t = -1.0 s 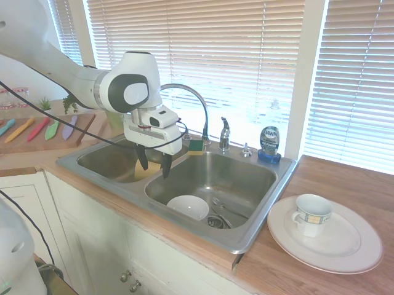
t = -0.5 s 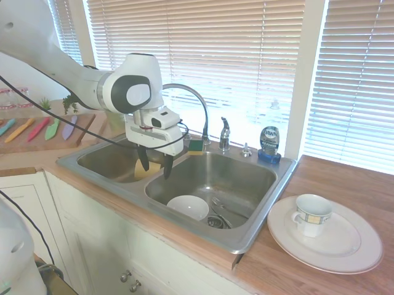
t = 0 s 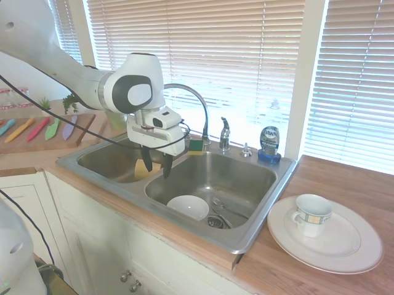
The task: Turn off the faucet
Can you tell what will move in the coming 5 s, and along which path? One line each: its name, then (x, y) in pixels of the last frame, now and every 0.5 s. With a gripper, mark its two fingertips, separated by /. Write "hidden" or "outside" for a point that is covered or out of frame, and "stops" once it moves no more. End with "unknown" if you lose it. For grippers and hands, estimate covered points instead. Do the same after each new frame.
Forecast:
gripper: (168, 175)/(151, 168) (165, 174)/(156, 170) (168, 164)/(167, 163) (192, 140)/(192, 140) (212, 114)/(212, 114) (223, 110)/(223, 110) (222, 116)/(222, 116) (227, 116)/(227, 116) (226, 119)/(226, 119) (223, 131)/(223, 131) (212, 133)/(212, 133)

